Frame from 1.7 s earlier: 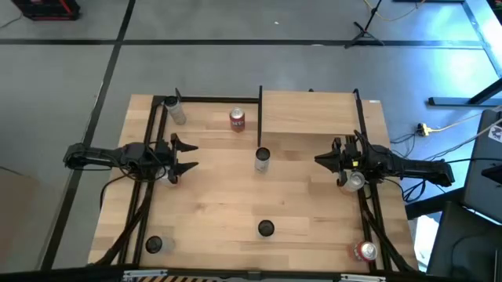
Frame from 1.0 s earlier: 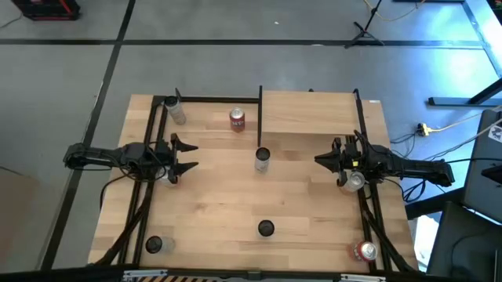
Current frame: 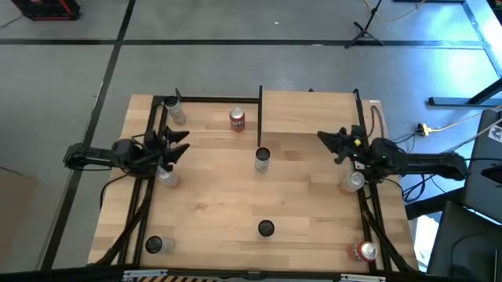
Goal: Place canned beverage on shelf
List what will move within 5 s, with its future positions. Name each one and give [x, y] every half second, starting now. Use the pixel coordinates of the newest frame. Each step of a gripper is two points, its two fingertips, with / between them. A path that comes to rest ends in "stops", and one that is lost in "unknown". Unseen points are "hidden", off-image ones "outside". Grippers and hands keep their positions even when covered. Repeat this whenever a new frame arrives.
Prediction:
tall silver can with black top: [262, 160] [262, 160] [262, 160] [262, 160] [262, 160] [262, 160] [265, 158] [267, 157] [275, 150] [288, 137] [307, 118]
robot's right gripper: [316, 135]/[316, 134] [284, 139]/[285, 138] [267, 151]/[271, 140] [265, 146]/[272, 130] [258, 154]/[266, 138] [256, 162]/[262, 146] [257, 160]/[262, 148] [260, 158]/[264, 149] [271, 149]/[276, 140] [282, 137]/[288, 126] [303, 115]/[311, 107]

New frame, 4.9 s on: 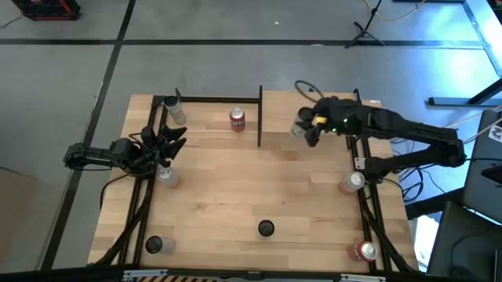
tall silver can with black top: [302, 123] [324, 104] [335, 98] [344, 93] [343, 96] [343, 97] [344, 99] stops
robot's right gripper: [298, 120]/[305, 111] [321, 99]/[330, 93] [337, 86]/[348, 82] [340, 84]/[351, 81] [339, 88]/[350, 84] [339, 90]/[350, 86] [339, 92]/[351, 87] [337, 93]/[354, 86] [337, 90]/[354, 84] [341, 83]/[358, 76] [322, 99]/[332, 89]

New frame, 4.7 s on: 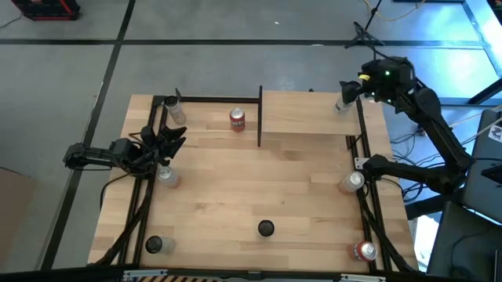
tall silver can with black top: [266, 230] [266, 230] [266, 230] [266, 230] [266, 230] [266, 230] [266, 230] [266, 230] [270, 226] [279, 217] [308, 185]
robot's left gripper: [187, 129]/[186, 138] [193, 134]/[191, 145] [205, 141]/[202, 154] [223, 163]/[220, 177] [235, 193]/[231, 209] [231, 206]/[228, 222] stops
robot's right gripper: [340, 82]/[357, 74] [308, 113]/[316, 100] [286, 149]/[290, 134] [287, 185]/[287, 167] [282, 214]/[280, 193] [268, 234]/[266, 213] [261, 236]/[261, 216] [262, 238]/[262, 217] [261, 235]/[261, 222] [275, 224]/[275, 210] [305, 190]/[307, 176]

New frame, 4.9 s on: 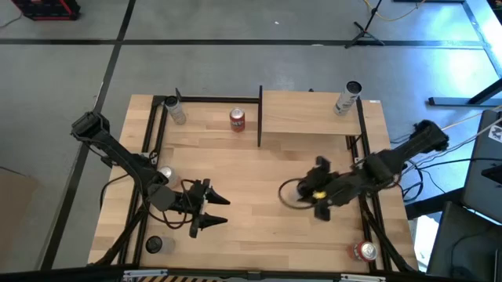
tall silver can with black top: [302, 192] [334, 158] [356, 131] [362, 126] [358, 124] [355, 121] [354, 120] [352, 118] stops
robot's left gripper: [231, 204]/[228, 220] [233, 199]/[231, 215] [236, 192]/[235, 207] [239, 187]/[239, 201] stops
robot's right gripper: [299, 197]/[300, 183] [332, 160]/[336, 148] [354, 130]/[361, 121] [358, 127]/[366, 117] [355, 126]/[363, 117] [348, 121]/[357, 112] [344, 114]/[353, 106] [348, 114]/[356, 108] [346, 115]/[356, 106] [346, 110]/[358, 101] [353, 99]/[367, 89]

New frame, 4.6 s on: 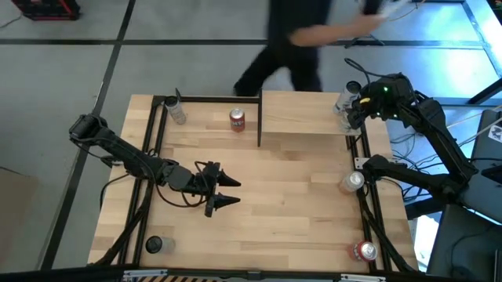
red soda can: [237, 120] [237, 120] [237, 120] [237, 120] [237, 120] [237, 120] [237, 120] [236, 122] [235, 125] [235, 133] [238, 150]
robot's left gripper: [241, 185]/[240, 200] [242, 185]/[241, 199] [241, 169]/[242, 183] [236, 131]/[242, 144] [232, 110]/[237, 122] [233, 109]/[239, 120] [235, 108]/[240, 120] [238, 113]/[242, 122] [235, 113]/[238, 121] [234, 119]/[236, 128] [238, 138]/[238, 148]
robot's right gripper: [346, 109]/[358, 100] [352, 99]/[365, 89] [344, 110]/[351, 101] [337, 108]/[344, 100] [318, 116]/[324, 105] [298, 131]/[304, 117] [292, 133]/[298, 121] [291, 133]/[297, 120] [291, 137]/[297, 125] [292, 146]/[296, 132] [289, 148]/[294, 133]

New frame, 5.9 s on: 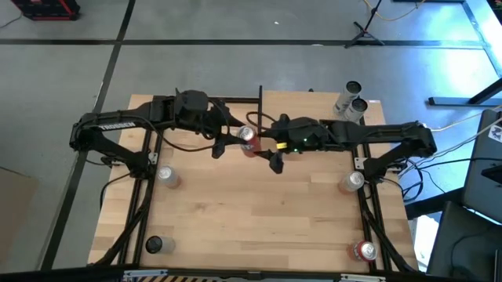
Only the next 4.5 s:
red soda can: [249, 142] [249, 142] [249, 143] [250, 142] [255, 139] [266, 136] [281, 133] [295, 130] [299, 135] [298, 137]
robot's left gripper: [245, 127]/[246, 138] [247, 128]/[247, 139] [247, 128]/[247, 140] [248, 127]/[248, 139] [248, 125]/[248, 139] [247, 118]/[249, 133] [249, 120]/[250, 136] [258, 121]/[259, 136] [279, 117]/[278, 132] [289, 116]/[289, 130]
robot's right gripper: [254, 152]/[258, 136] [251, 149]/[256, 134] [247, 151]/[254, 132] [239, 147]/[246, 128] [242, 144]/[247, 130] [258, 136]/[264, 122] [272, 134]/[279, 120] [284, 133]/[290, 120] [289, 140]/[294, 127] [289, 141]/[293, 127]

